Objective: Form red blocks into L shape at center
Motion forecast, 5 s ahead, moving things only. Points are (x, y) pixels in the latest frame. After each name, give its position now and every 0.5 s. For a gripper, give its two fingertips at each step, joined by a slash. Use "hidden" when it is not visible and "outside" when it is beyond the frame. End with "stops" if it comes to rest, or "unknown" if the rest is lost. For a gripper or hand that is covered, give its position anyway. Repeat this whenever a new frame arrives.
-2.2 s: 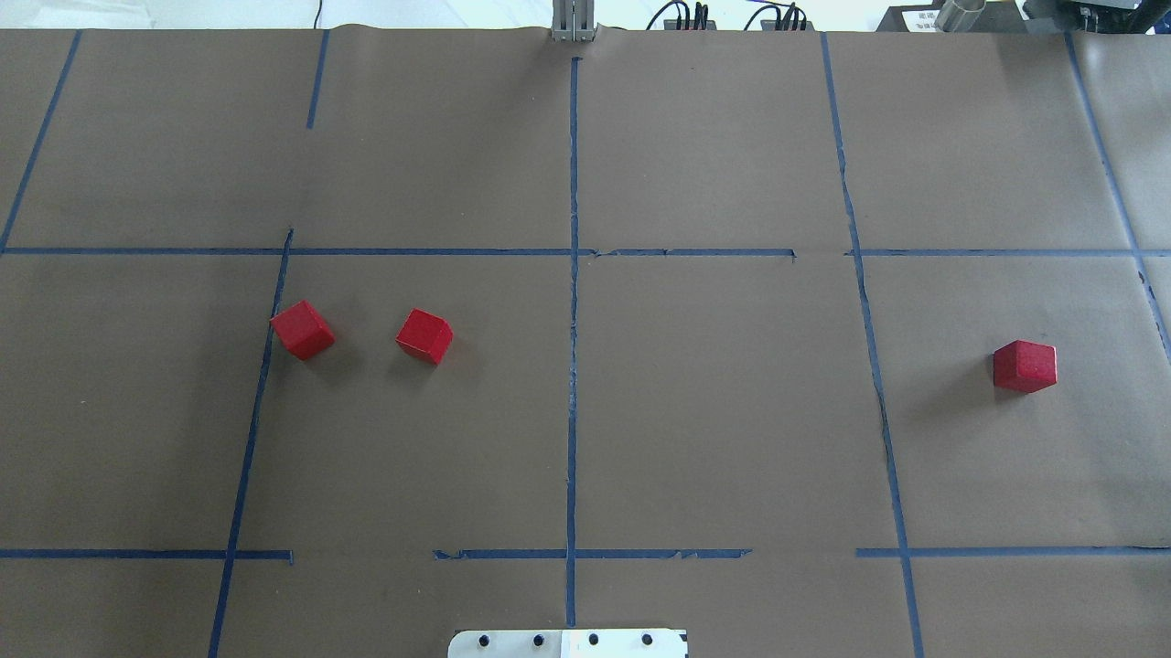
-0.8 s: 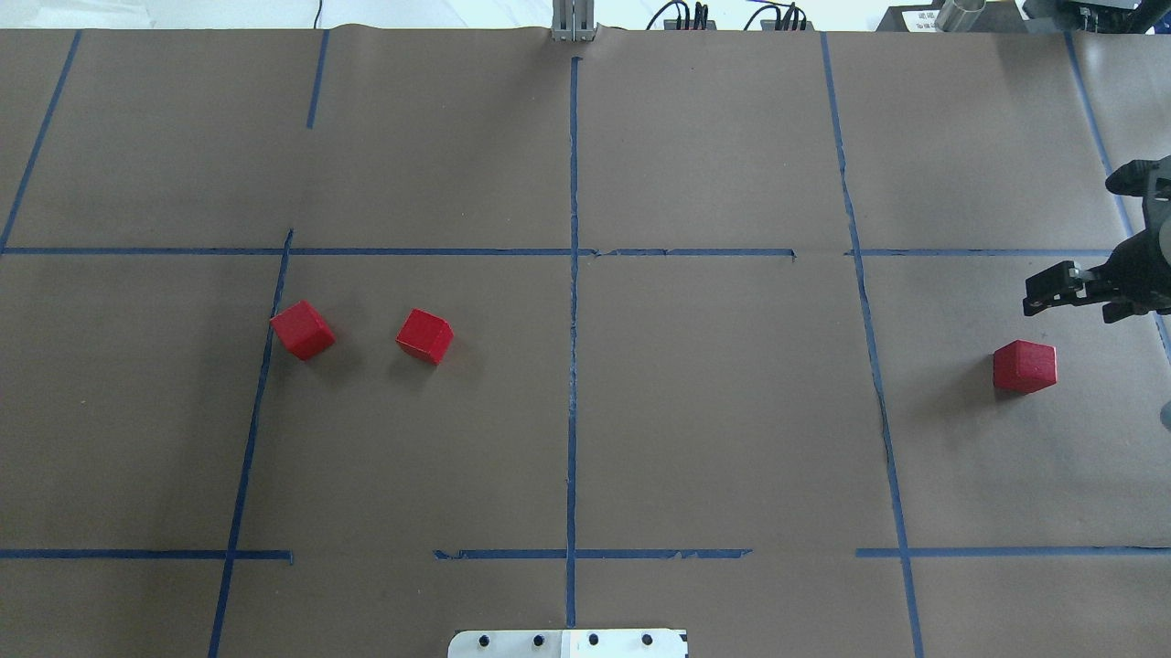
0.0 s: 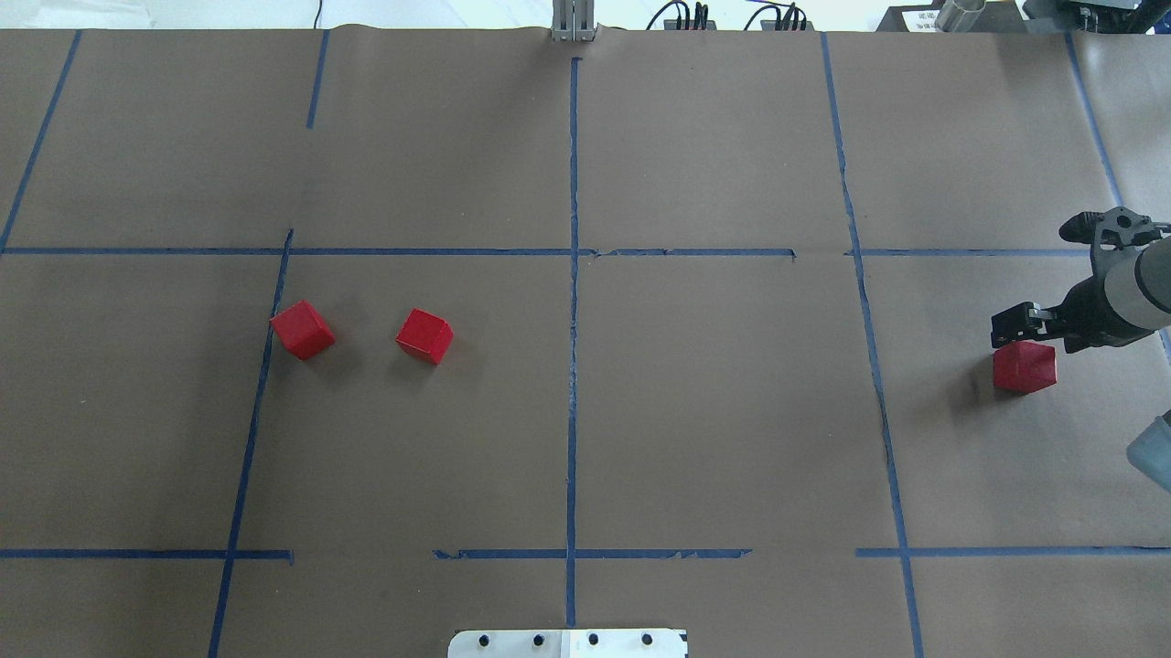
red block: (1025, 366) (1025, 366) (1016, 365) (953, 344) (803, 309) (653, 341) (574, 374) (564, 386) stops
robot's right gripper: (992, 346)/(1060, 350) (989, 369)/(1056, 371) (988, 373)/(1032, 374) (939, 352)/(977, 350) (773, 315)/(812, 312) (620, 348)/(660, 348) (545, 388)/(585, 388) (543, 395)/(583, 395) (532, 373)/(600, 375) (605, 258)/(677, 262) (824, 157)/(892, 146)

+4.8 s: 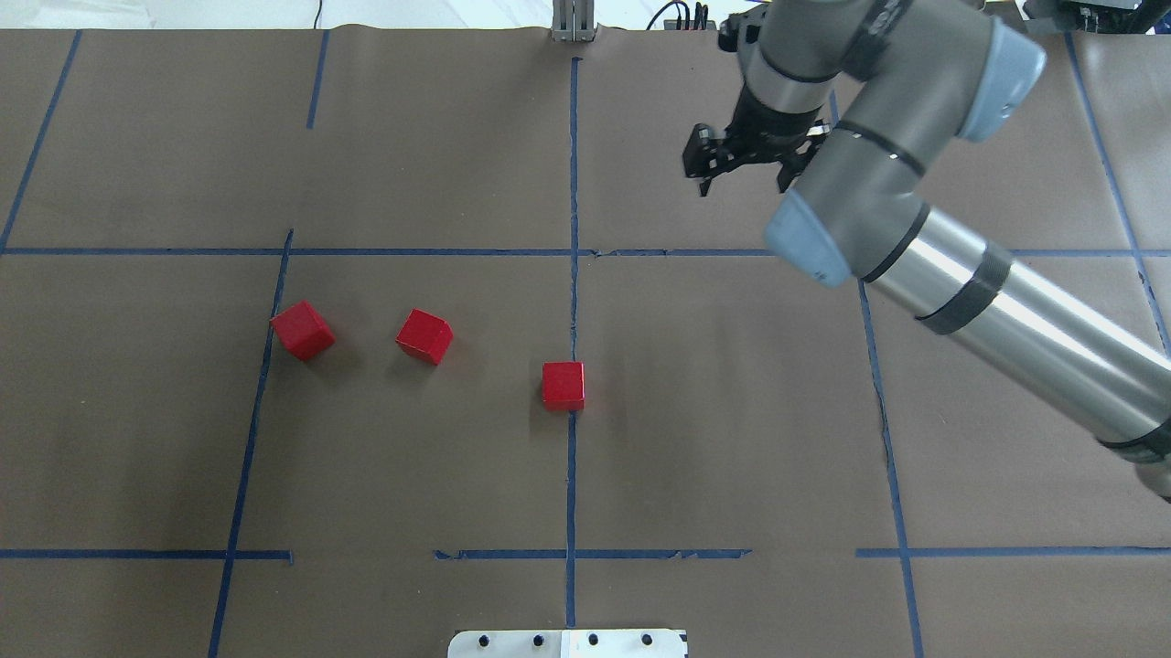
red block: (424, 336) (424, 336) (424, 336) (424, 336) (424, 336) (424, 336) (429, 334) (460, 324) (527, 318) (563, 321) (566, 333)
robot's left gripper: outside outside (80, 201)/(137, 223) (300, 264)/(366, 283) (384, 305)/(449, 322) (393, 323)/(456, 340) (405, 330)/(459, 345) (447, 316)/(486, 322) (528, 297)/(568, 297) (549, 329)/(588, 329) (550, 339)/(589, 339)
robot's right gripper: (706, 196)/(777, 193) (967, 149)/(1030, 131) outside outside outside outside outside stops

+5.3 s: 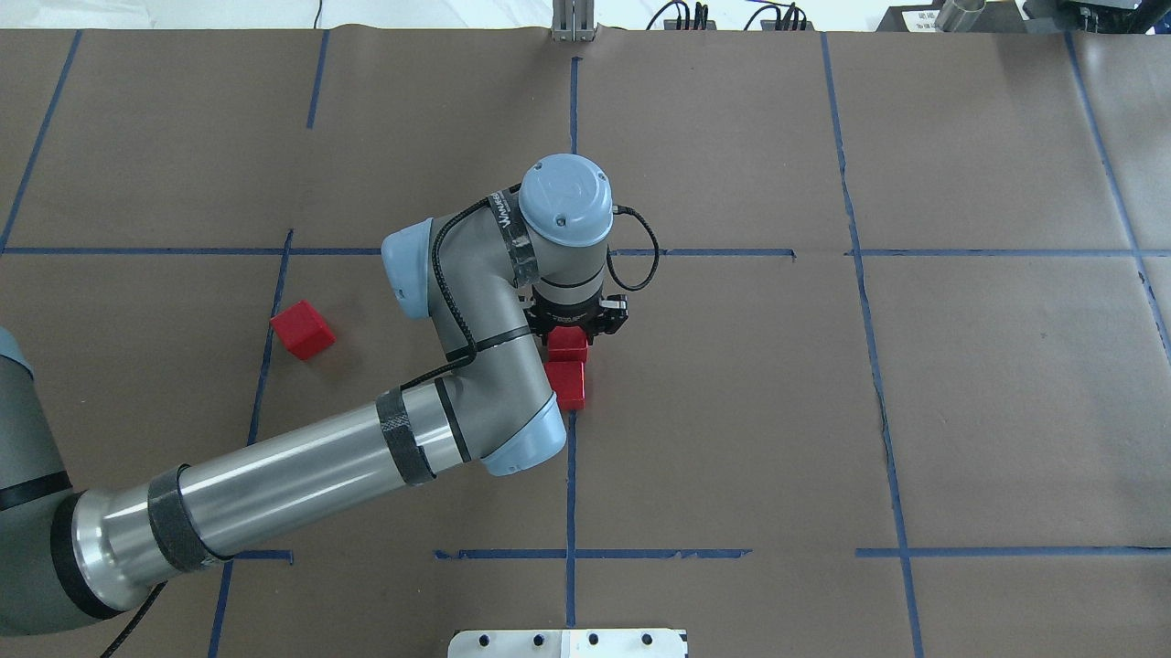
robot's left gripper: (549, 340)/(588, 340) (544, 343)/(583, 343) (540, 345)/(579, 345) (540, 346)/(579, 346) (546, 352)/(585, 350) (545, 354)/(584, 352) (545, 354)/(584, 352) (548, 355)/(596, 353) (539, 342)/(602, 340) (487, 291)/(557, 293) (361, 249)/(426, 269)

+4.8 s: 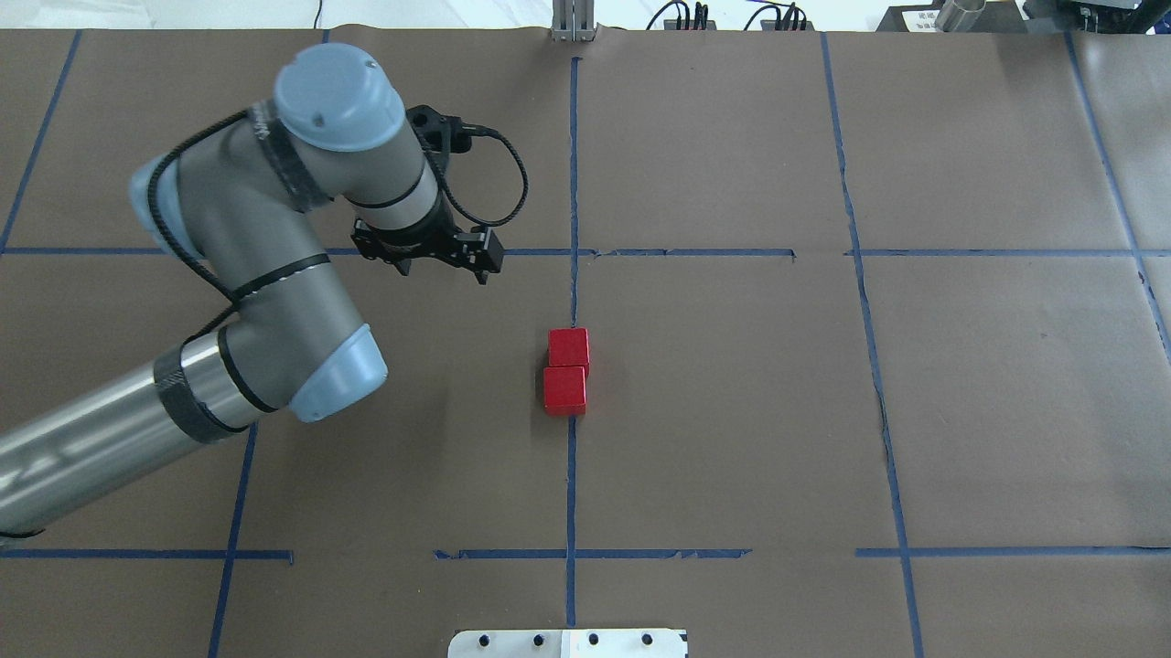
red block: hidden (302, 329) (302, 329) (302, 329) (302, 329) (302, 332) (307, 336) (319, 329) (385, 324) (443, 332) (469, 336)
robot's left gripper: (413, 270)/(483, 279) (326, 239)/(381, 274) (288, 256)/(330, 301) (284, 272)/(324, 317) (289, 295)/(328, 340) (292, 309)/(330, 353) (291, 315)/(327, 354) (305, 321)/(337, 340) (359, 316)/(401, 306) (441, 349)/(472, 319) (461, 355)/(480, 317)

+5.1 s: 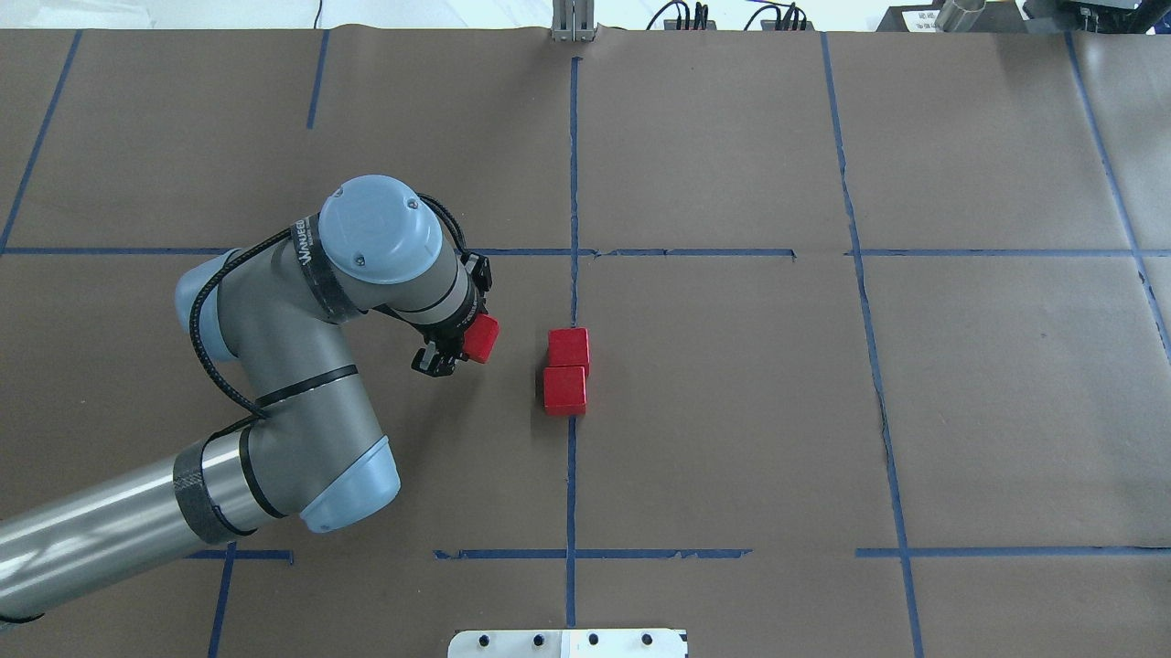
red block: (474, 336) (501, 340) (516, 342) (518, 347) (519, 346) (520, 345) (521, 344) (522, 345) (524, 346) stops
robot's left gripper: (463, 355)/(481, 317) (494, 359)/(510, 322) (508, 361)/(521, 324) (509, 367)/(521, 330) (511, 368)/(521, 330) (520, 365)/(525, 327) (521, 364)/(523, 326) (521, 365)/(522, 327) (523, 370)/(524, 332) (526, 371)/(527, 332) (529, 379)/(529, 341)

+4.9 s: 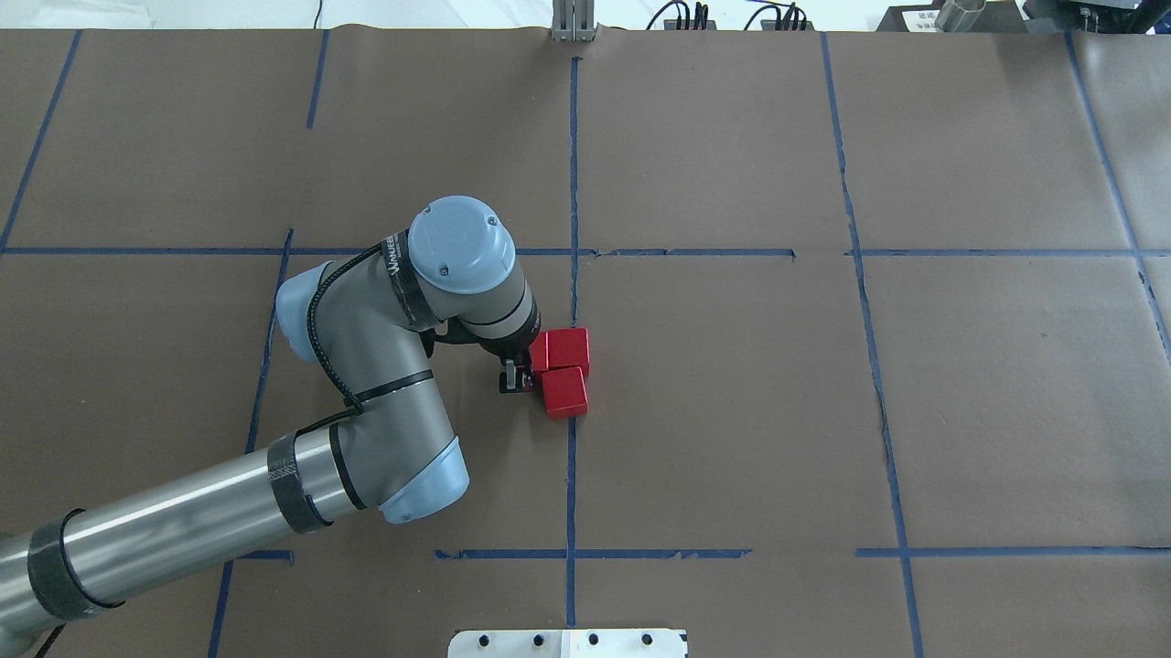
robot's left gripper: (528, 378)/(528, 339) (529, 382)/(530, 343) (522, 362)/(521, 324) (523, 363)/(523, 325) (527, 375)/(528, 337) (523, 395)/(535, 331) (511, 375)/(527, 310) (422, 329)/(459, 267) (308, 281)/(367, 231) (180, 231)/(252, 200) outside/(71, 195)

